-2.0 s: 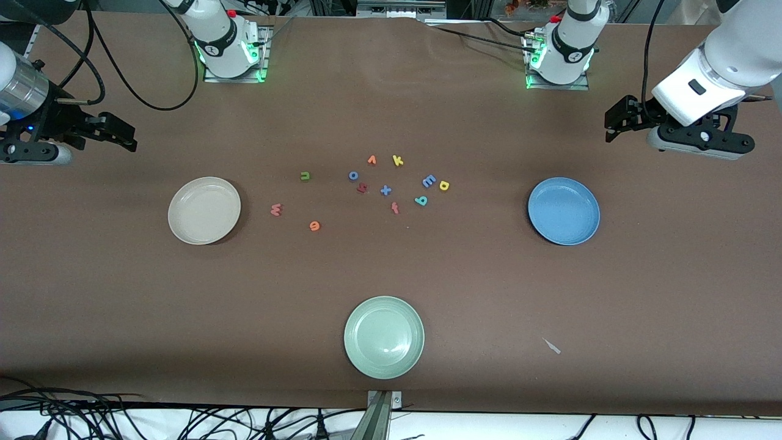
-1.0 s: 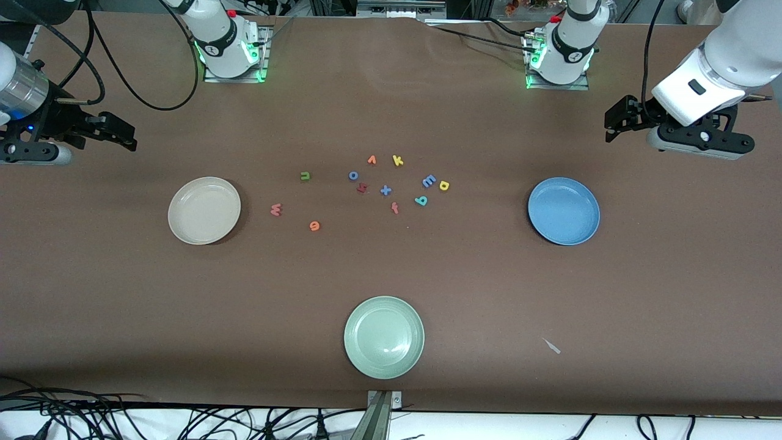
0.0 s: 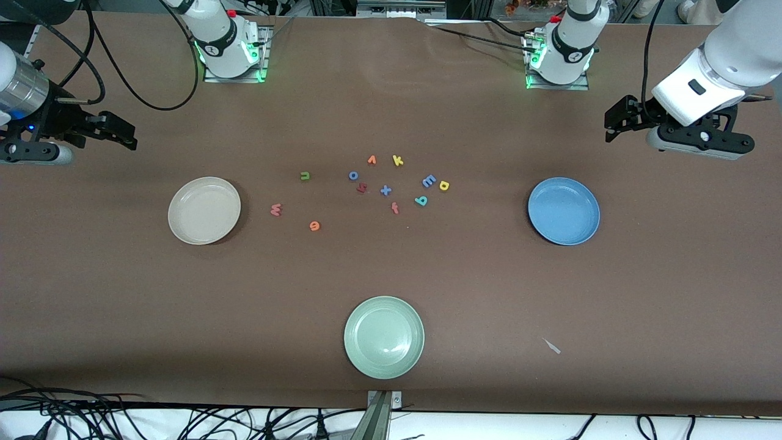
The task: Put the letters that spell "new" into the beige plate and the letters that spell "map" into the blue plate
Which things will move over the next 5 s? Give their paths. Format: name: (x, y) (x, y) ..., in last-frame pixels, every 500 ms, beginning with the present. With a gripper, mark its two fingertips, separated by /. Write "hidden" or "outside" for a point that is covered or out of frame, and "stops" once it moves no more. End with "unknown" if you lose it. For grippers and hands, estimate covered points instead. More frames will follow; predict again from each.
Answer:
robot's left gripper: (608, 138)/(657, 146) (608, 138)/(657, 146) (591, 144)/(637, 154) (548, 165)/(590, 178) (471, 190)/(506, 204) (424, 203)/(457, 205) (409, 211)/(439, 201) (407, 208)/(427, 197) (410, 207)/(424, 199) (414, 204)/(421, 200) (429, 205)/(438, 201)
robot's right gripper: (87, 144)/(134, 146) (87, 144)/(134, 146) (87, 145)/(133, 147) (111, 168)/(156, 168) (178, 201)/(219, 197) (226, 215)/(261, 216) (252, 209)/(283, 214) (260, 207)/(290, 212) (268, 208)/(287, 211) (274, 210)/(282, 212) (266, 209)/(275, 210)

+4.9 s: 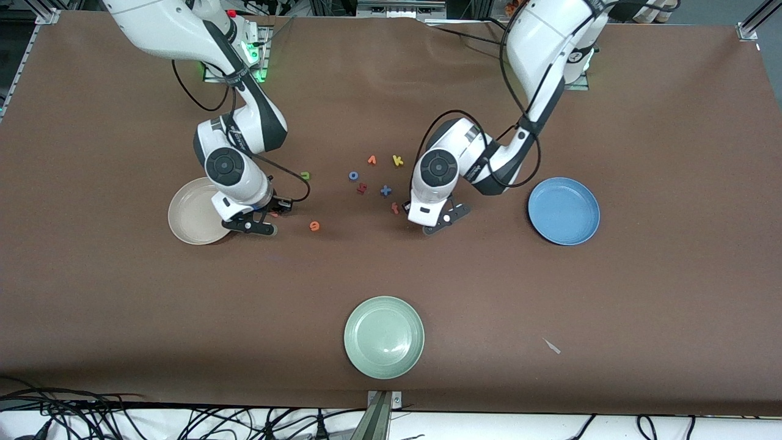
red letter w: (274, 211) hidden (227, 210) hidden hidden (227, 210) stops
robot's left gripper: (419, 205)/(427, 201) (467, 208)/(477, 206) (527, 210)/(538, 210) (556, 215)/(566, 216) (545, 213)/(569, 218) (490, 194)/(522, 210) (443, 183)/(469, 203) (426, 172)/(449, 193) (424, 170)/(443, 190) stops
robot's right gripper: (270, 210)/(279, 211) (235, 208)/(245, 208) (216, 207)/(226, 206) (216, 199)/(240, 194) (241, 193)/(273, 184) (271, 185)/(303, 178) (293, 179)/(324, 172) (289, 174)/(319, 168) (290, 175)/(317, 169) (296, 174)/(313, 171) (297, 176)/(310, 173)

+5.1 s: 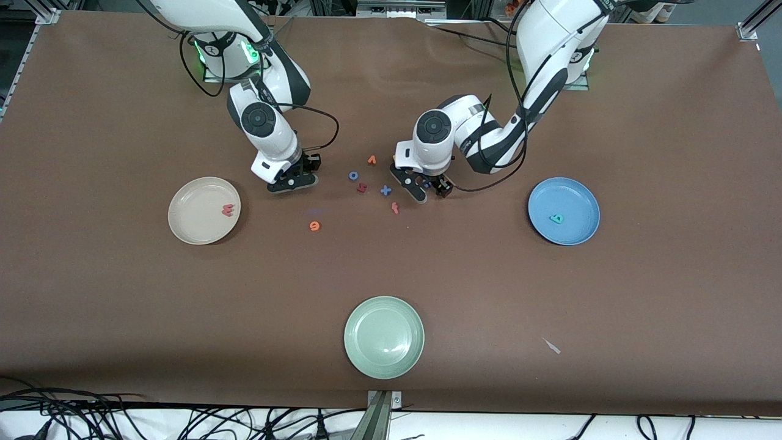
blue letter m: (429, 181) (429, 181) hidden hidden hidden hidden hidden (555, 209) stops
robot's left gripper: (422, 174)/(439, 192) (424, 177)/(438, 193) (428, 182)/(433, 189) (430, 184)/(436, 190) (474, 192)/(482, 197) (532, 206)/(542, 211) (555, 207)/(563, 212) (533, 197)/(558, 209) (470, 176)/(504, 183) (429, 173)/(461, 177) (426, 179)/(455, 185)
robot's right gripper: (298, 176)/(310, 174) (300, 177)/(308, 175) (281, 183)/(289, 182) (231, 200)/(240, 197) (207, 208)/(221, 204) (209, 220)/(242, 210) (259, 226)/(291, 217) (286, 227)/(317, 220) (295, 228)/(324, 222) (300, 229)/(324, 224) (305, 229)/(321, 226)

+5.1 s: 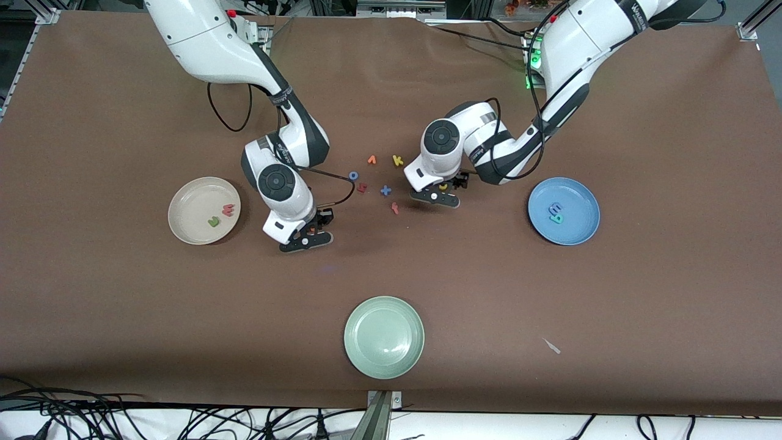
yellow letter a: (442, 185) (442, 185) (442, 185) (442, 185) hidden hidden hidden hidden hidden hidden (540, 218)
robot's left gripper: (427, 180)/(455, 185) (431, 181)/(455, 187) (434, 181)/(453, 186) (441, 183)/(450, 185) (471, 188)/(480, 190) (534, 209)/(544, 212) (554, 206)/(564, 210) (539, 204)/(563, 215) (559, 211)/(599, 225) (587, 216)/(634, 227) (617, 193)/(667, 197)
robot's right gripper: (307, 229)/(319, 227) (308, 230)/(317, 228) (274, 234)/(283, 230) (227, 223)/(237, 219) (210, 212)/(221, 206) (190, 211)/(222, 196) (170, 188)/(206, 173) (146, 173)/(186, 157) (132, 168)/(175, 153) (94, 150)/(141, 139) (86, 145)/(133, 140)

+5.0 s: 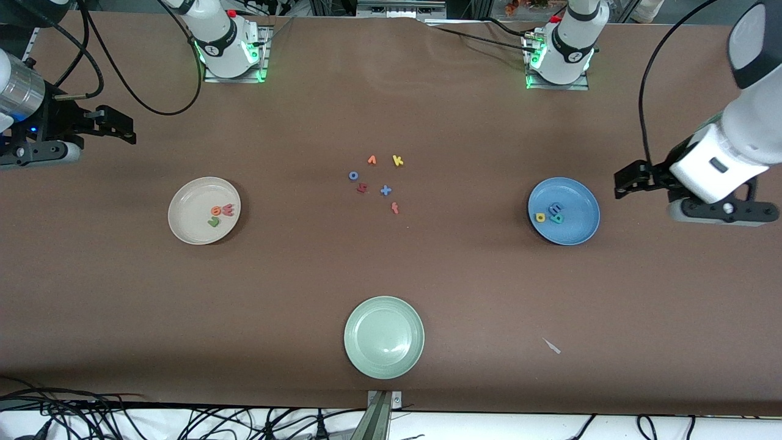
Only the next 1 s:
robot's left gripper: (617, 193)/(666, 197) (620, 166)/(669, 168) (622, 162)/(670, 164)

